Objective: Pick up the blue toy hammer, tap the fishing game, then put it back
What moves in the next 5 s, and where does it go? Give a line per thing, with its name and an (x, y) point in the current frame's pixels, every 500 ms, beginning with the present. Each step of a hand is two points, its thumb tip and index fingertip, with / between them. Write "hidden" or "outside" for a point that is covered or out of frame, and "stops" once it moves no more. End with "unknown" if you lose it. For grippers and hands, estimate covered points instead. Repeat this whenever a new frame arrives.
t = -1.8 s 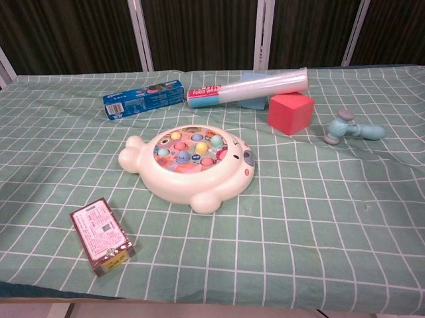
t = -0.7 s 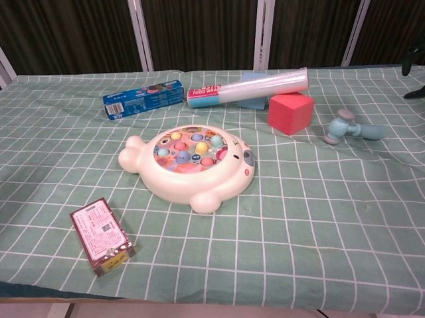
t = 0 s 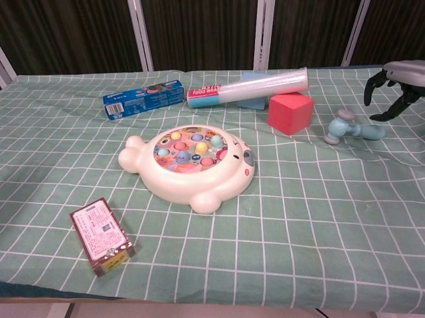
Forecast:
blue toy hammer: (353, 129) (353, 129) (353, 129) (353, 129) (353, 129) (352, 129) (352, 130) (354, 132) (356, 133) (357, 133) (328, 114)
right robot hand: (370, 118)/(367, 105) (360, 126)/(357, 114) (354, 130)/(350, 118) (349, 131)/(347, 117) (347, 131)/(345, 117) (346, 132)/(344, 117) (345, 133)/(344, 118) (345, 136)/(343, 121) (345, 136)/(345, 122) (346, 136)/(346, 122) (319, 119)/(318, 100)

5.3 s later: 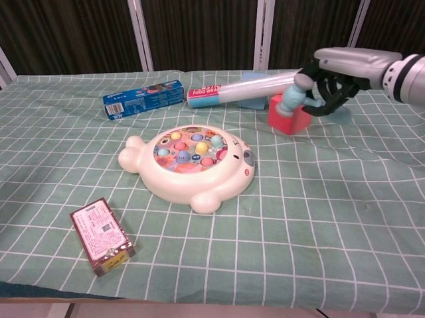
blue toy hammer: (311, 103) (239, 98) (203, 125) (210, 132) (215, 134) (220, 126) (226, 130) (238, 122) (249, 120) (296, 111) (364, 132)
right robot hand: (303, 109)/(301, 87) (227, 105)/(226, 81) (193, 135)/(182, 111) (199, 141)/(187, 118) (204, 143)/(192, 119) (209, 135)/(199, 111) (215, 138)/(204, 115) (227, 130)/(218, 106) (238, 127)/(230, 103) (285, 117)/(280, 91) (353, 137)/(348, 114)

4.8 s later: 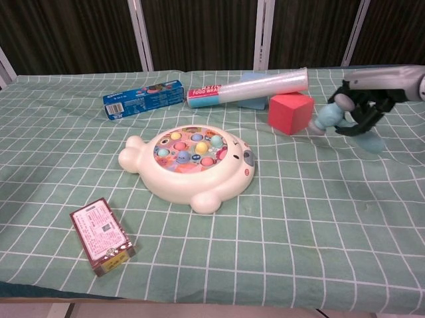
blue toy hammer: (346, 125) (391, 142) (402, 148) (402, 150) (401, 150) (402, 147) (402, 144) (403, 140) (404, 139) (406, 142) (408, 144)
right robot hand: (335, 131)/(331, 106) (380, 147)/(374, 126) (395, 155)/(380, 134) (399, 158)/(378, 138) (394, 158)/(380, 139) (390, 156)/(381, 137) (393, 152)/(384, 133) (402, 146)/(392, 126) (402, 145)/(391, 123) (405, 147)/(392, 124) (411, 139)/(393, 115)

